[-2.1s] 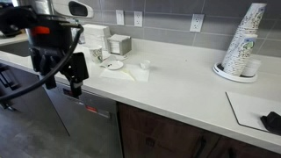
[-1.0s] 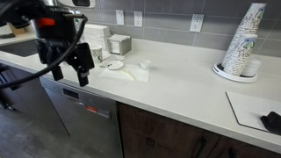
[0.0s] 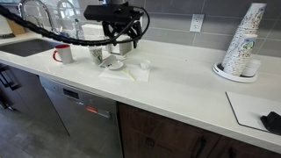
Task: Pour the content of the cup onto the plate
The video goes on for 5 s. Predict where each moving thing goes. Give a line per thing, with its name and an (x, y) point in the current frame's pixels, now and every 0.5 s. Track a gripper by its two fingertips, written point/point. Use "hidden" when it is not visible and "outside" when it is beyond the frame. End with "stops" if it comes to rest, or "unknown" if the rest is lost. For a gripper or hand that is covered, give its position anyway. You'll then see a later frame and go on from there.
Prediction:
small white cup: (145, 65) (145, 65) (145, 65) (145, 65) (145, 65) (145, 65) (145, 65) (145, 65) (144, 66) (144, 64) (132, 60)
gripper: (135, 48)/(117, 46) (144, 57)/(128, 55) (145, 56)/(129, 54) (147, 61)/(132, 58) (149, 65)/(136, 63) (149, 68)/(142, 66) (149, 68)/(143, 68) (147, 69)/(143, 68) (146, 70)/(144, 69) (147, 68)/(145, 68) (134, 62)/(133, 62)

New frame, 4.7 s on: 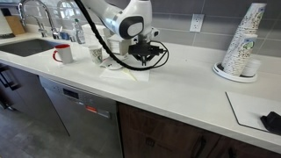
small white cup: (144, 63) (126, 59) (115, 57) (111, 55) (109, 54) (111, 55) (111, 55) (112, 55) (112, 53) (111, 52) (110, 49)
gripper: (145, 65)/(144, 65) (128, 61)/(126, 61) (116, 58)/(114, 58) (116, 57)/(114, 58) (112, 54)/(110, 54) (114, 53)/(113, 54) (115, 53)/(114, 54) (116, 51)/(114, 52) (114, 49)/(112, 50) (112, 46)/(111, 47) (112, 43)/(111, 43)

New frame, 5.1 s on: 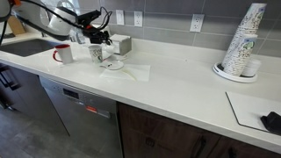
small white cup: (110, 49) (110, 47) (110, 45) (110, 44) (110, 43) (110, 41) (109, 39) (108, 37) (110, 38) (116, 41) (123, 48)
gripper: (112, 42)/(110, 42) (111, 39)/(109, 40) (109, 37)/(108, 37) (110, 35)/(108, 36) (110, 34)/(109, 35) (110, 34)/(108, 35) (107, 29)/(106, 30) (107, 28)/(105, 28) (108, 29)/(107, 30) (117, 33)/(116, 33) (125, 40)/(124, 41)

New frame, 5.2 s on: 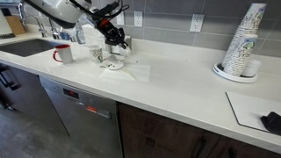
small white cup: (125, 52) (129, 59) (129, 61) (131, 63) (135, 64) (138, 65) (141, 67) (144, 68) (146, 69) stops
gripper: (128, 46)/(126, 47) (134, 57)/(132, 58) (132, 58)/(131, 59) (134, 62)/(132, 63) (137, 65)/(135, 65) (139, 67)/(138, 67) (143, 69)/(141, 69) (146, 73)/(144, 73) (148, 73)/(145, 73) (152, 68)/(140, 69) (143, 61)/(126, 58)

